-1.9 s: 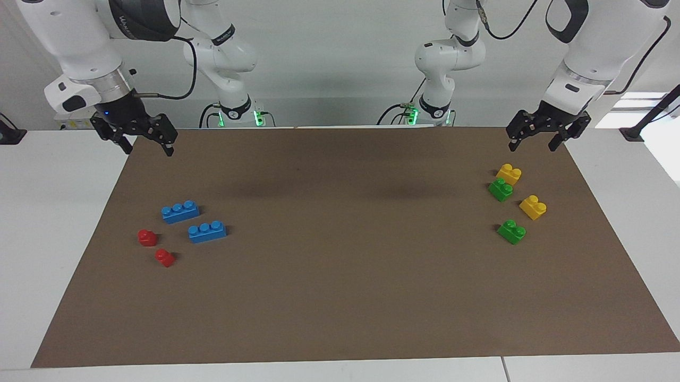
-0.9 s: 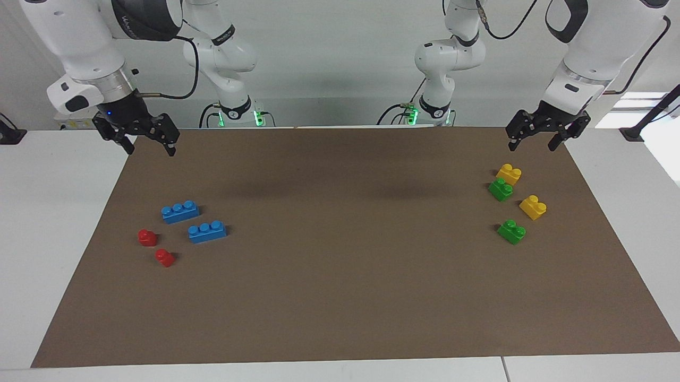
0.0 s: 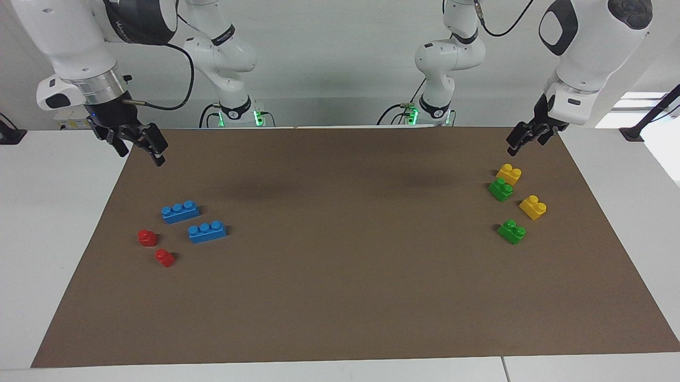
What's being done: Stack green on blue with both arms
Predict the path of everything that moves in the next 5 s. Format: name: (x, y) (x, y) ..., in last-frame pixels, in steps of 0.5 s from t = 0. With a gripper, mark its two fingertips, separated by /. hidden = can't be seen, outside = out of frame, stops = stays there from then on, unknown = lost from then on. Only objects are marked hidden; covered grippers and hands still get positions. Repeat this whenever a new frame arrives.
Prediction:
robot's left gripper: (514, 153)/(542, 142) (523, 169)/(539, 152) (522, 191)/(535, 174) (522, 214)/(533, 196) (528, 224)/(536, 204) (524, 237)/(530, 215) (522, 242)/(528, 220) (519, 246)/(525, 224) (516, 246)/(524, 226) stops
robot's right gripper: (126, 155)/(159, 163) (154, 166)/(170, 186) (172, 184)/(176, 209) (179, 197)/(183, 224) (186, 209)/(190, 236) (185, 217)/(190, 243) (190, 220)/(194, 245) (193, 222)/(197, 247) (193, 224)/(196, 247) (192, 229)/(194, 242) (193, 231)/(195, 240)

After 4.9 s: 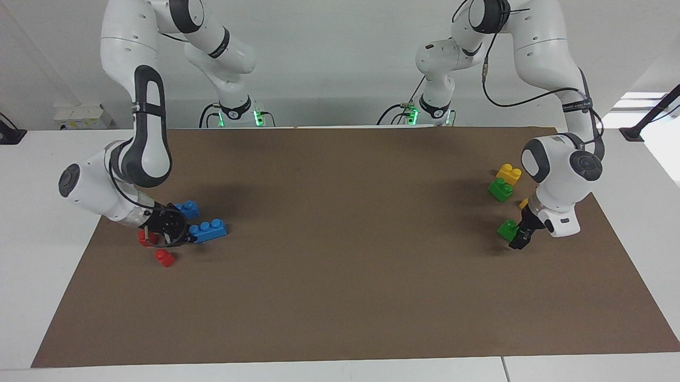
long blue brick: (208, 230) (216, 236) (237, 236) (279, 231) (313, 223) (330, 212) (331, 211) (329, 213) stops
small green brick: (511, 231) (509, 232) (504, 232) (494, 217) (464, 201) (417, 195) (383, 194) (361, 194) (343, 198) (335, 202) (332, 205)
robot's left gripper: (515, 247)/(522, 229) (516, 243)/(519, 235) (514, 244)/(518, 236) (507, 233)/(510, 224) (477, 209)/(476, 199) (430, 203)/(426, 193) (394, 201)/(392, 192) (372, 203)/(370, 194) (354, 206)/(352, 197) (346, 210)/(345, 202) (343, 212)/(342, 203)
robot's right gripper: (193, 231)/(195, 240) (203, 236)/(204, 245) (215, 238)/(215, 248) (266, 232)/(266, 242) (299, 221)/(299, 231) (318, 208)/(319, 217) (316, 208)/(317, 217) (315, 209)/(315, 218) stops

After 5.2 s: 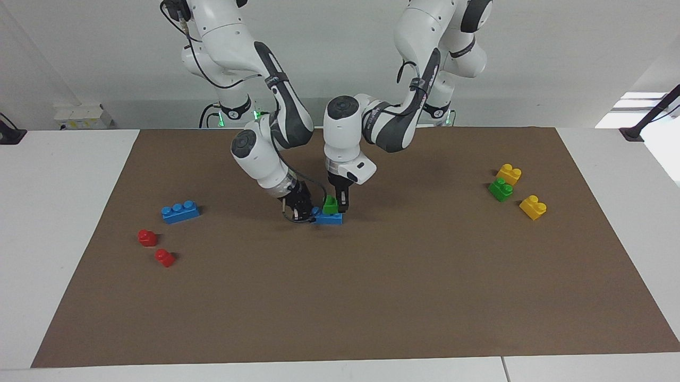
robot's left gripper: (342, 213)/(341, 204) (341, 215)/(340, 207) (340, 218)/(339, 210) (347, 227)/(346, 209) (358, 232)/(357, 210) (384, 233)/(386, 210) (413, 222)/(419, 197) (452, 198)/(465, 176) (495, 173)/(515, 155) (521, 151)/(552, 144) (515, 147)/(548, 144)
robot's right gripper: (313, 212)/(313, 221) (313, 213)/(312, 222) (313, 213)/(312, 222) (313, 213)/(312, 222) (309, 209)/(308, 228) (278, 217)/(278, 236) (236, 209)/(245, 231) (204, 200)/(225, 216) (185, 174)/(217, 178) (170, 167)/(206, 167) (151, 159)/(189, 159)

